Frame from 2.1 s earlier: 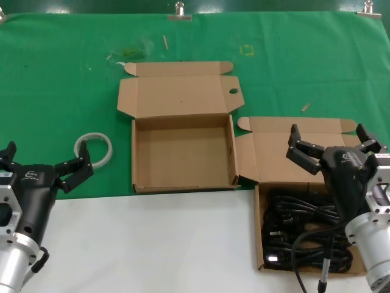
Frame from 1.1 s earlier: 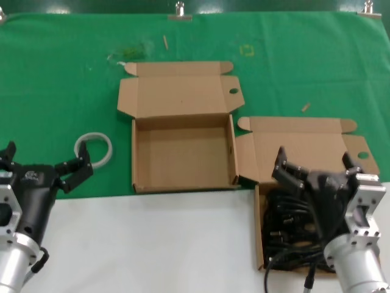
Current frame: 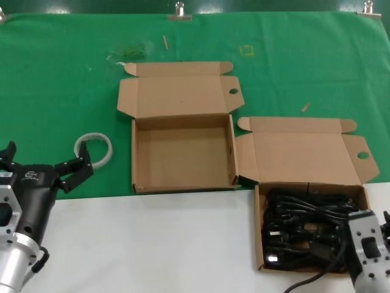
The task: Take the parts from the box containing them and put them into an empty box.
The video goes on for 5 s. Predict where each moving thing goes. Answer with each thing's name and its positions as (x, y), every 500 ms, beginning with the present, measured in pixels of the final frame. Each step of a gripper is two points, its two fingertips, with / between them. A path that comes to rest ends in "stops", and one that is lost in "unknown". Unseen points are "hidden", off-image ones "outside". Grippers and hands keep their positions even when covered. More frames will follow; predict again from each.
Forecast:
bundled black power cord: (313, 208) (313, 208) (313, 208) (313, 208) (313, 208) (314, 208) (322, 200) (296, 178) (269, 155) (222, 135) (194, 130)
right gripper: (319, 232)/(386, 212) (318, 223)/(377, 195) (306, 221)/(361, 192) (304, 222)/(356, 194) (308, 223)/(357, 197) (317, 212)/(328, 201) (322, 205)/(333, 195) (296, 181)/(306, 170) (269, 157)/(279, 146) (224, 135)/(234, 125) (197, 130)/(207, 119)

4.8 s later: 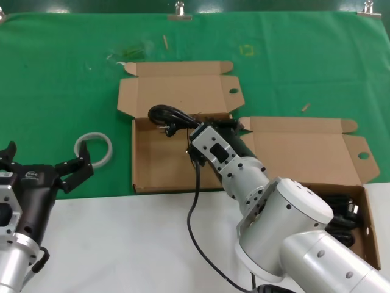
bundled black power cord: (194, 130) (193, 129) (193, 148) (189, 154) stops
right gripper: (197, 130)/(207, 120) (197, 130)/(207, 119) (190, 136)/(213, 113) (184, 144)/(222, 107) (182, 147)/(227, 106) (189, 140)/(238, 103) (209, 131)/(264, 105) (229, 122)/(289, 106) (252, 117)/(316, 110) (279, 124)/(343, 123) (286, 126)/(349, 126)

